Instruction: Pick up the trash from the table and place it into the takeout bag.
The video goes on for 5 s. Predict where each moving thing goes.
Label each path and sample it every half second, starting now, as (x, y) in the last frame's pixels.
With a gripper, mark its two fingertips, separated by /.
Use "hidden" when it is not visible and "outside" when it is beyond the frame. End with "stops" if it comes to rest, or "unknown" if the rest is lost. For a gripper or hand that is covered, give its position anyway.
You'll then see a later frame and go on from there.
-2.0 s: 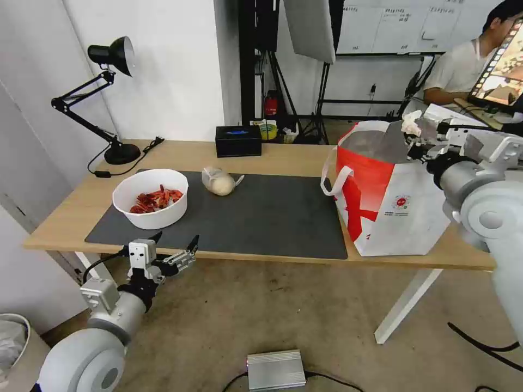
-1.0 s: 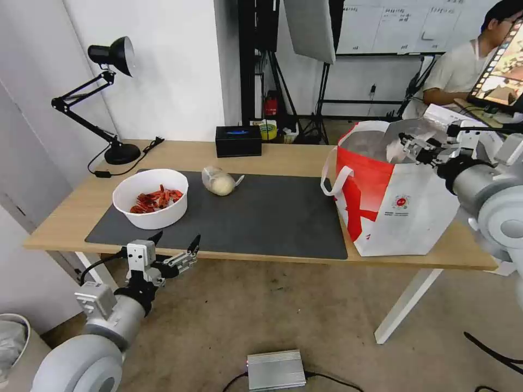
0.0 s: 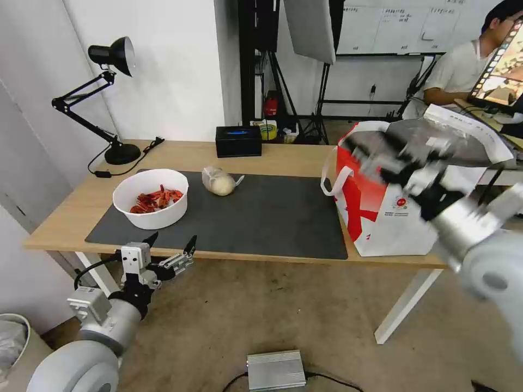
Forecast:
robot's left gripper: (156, 235)/(196, 237) (154, 237)/(193, 240) (153, 250)/(192, 254) (148, 254)/(187, 259) (146, 249)/(186, 254) (142, 252)/(182, 255) (141, 253)/(181, 254) (135, 256)/(176, 258) (137, 259)/(178, 260) (140, 260)/(181, 261) (141, 260)/(183, 261)
robot's right gripper: (380, 130)/(347, 138) (352, 215)/(317, 227) (350, 249)/(314, 258) (348, 250)/(313, 259) (336, 229)/(302, 237) (284, 178)/(257, 184) (266, 159)/(239, 166) (237, 157)/(212, 163) (233, 174)/(211, 185) (236, 178)/(215, 190) (237, 181)/(223, 188)

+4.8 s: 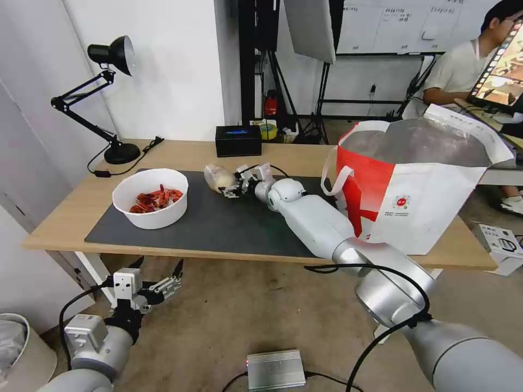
bun in clear plastic bag: (221, 180) (223, 176) (237, 174) (251, 173) (295, 150) (354, 118) (393, 113) (399, 117) (396, 122) hidden hidden
robot's left gripper: (141, 259)/(183, 261) (142, 259)/(183, 261) (139, 257)/(181, 259) (141, 258)/(182, 261) (142, 260)/(183, 263) (147, 261)/(188, 265) (159, 259)/(200, 265) (160, 260)/(200, 265) (163, 258)/(202, 263) (159, 258)/(199, 263) (157, 257)/(197, 263)
robot's right gripper: (238, 180)/(220, 189) (233, 183)/(228, 186) (241, 163)/(240, 163) (258, 180)/(258, 180) (302, 151)/(301, 151) (344, 134)/(344, 134) (400, 123)/(400, 123) (400, 137)/(396, 137) (415, 138)/(387, 137) (428, 137)/(384, 136) (397, 120)/(354, 126)

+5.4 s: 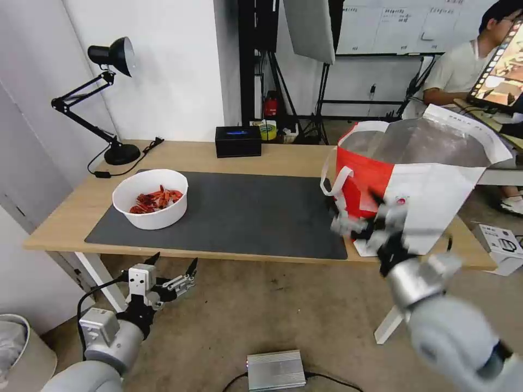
white bowl of crayfish shells: (151, 198) (151, 198) (151, 198) (151, 198) (151, 198) (151, 198) (151, 199) (150, 201) (149, 203) (155, 205) (186, 203)
robot's left gripper: (157, 255)/(197, 260) (158, 256)/(197, 260) (157, 255)/(196, 260) (137, 241)/(177, 243) (113, 212)/(152, 212) (102, 196)/(138, 190) (94, 197)/(130, 193) (101, 206)/(134, 198) (107, 208)/(124, 204) (126, 202)/(126, 202) (153, 194)/(153, 194)
robot's right gripper: (369, 188)/(328, 197) (364, 253)/(325, 258) (367, 258)/(327, 262) stops

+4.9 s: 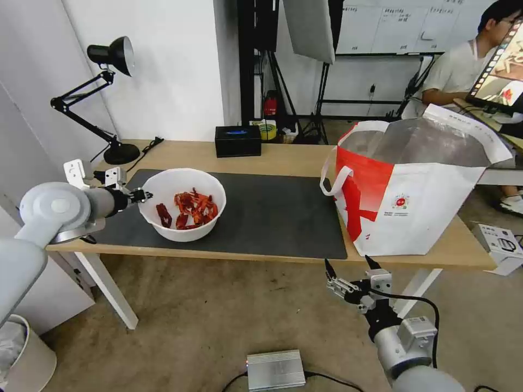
white bowl of crayfish shells: (182, 204) (203, 197) (256, 159) (303, 130) (342, 127) (372, 110) (389, 108) (386, 127) (383, 146) (384, 154) (387, 155)
robot's left gripper: (151, 194)/(151, 194) (174, 185)/(174, 185) (217, 155)/(217, 155) (267, 127)/(267, 127) (301, 124)/(301, 123) (328, 106)/(328, 106) (339, 100)/(339, 100) (338, 114)/(338, 114) (341, 112)/(347, 109) (328, 103)/(355, 90) (306, 110)/(342, 98)

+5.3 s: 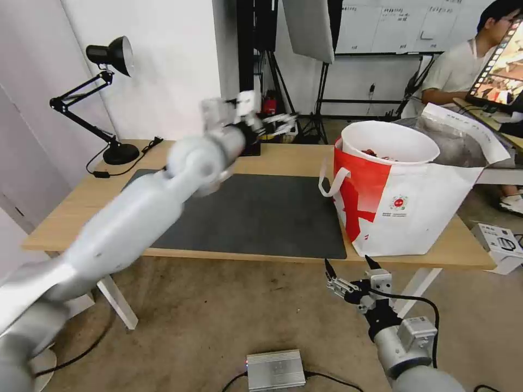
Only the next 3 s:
robot's left gripper: (266, 113)/(300, 112) (189, 143)/(220, 149) (160, 174)/(192, 180) (133, 197)/(166, 203) (116, 225)/(150, 230) (111, 239)/(147, 242) (112, 237)/(147, 240)

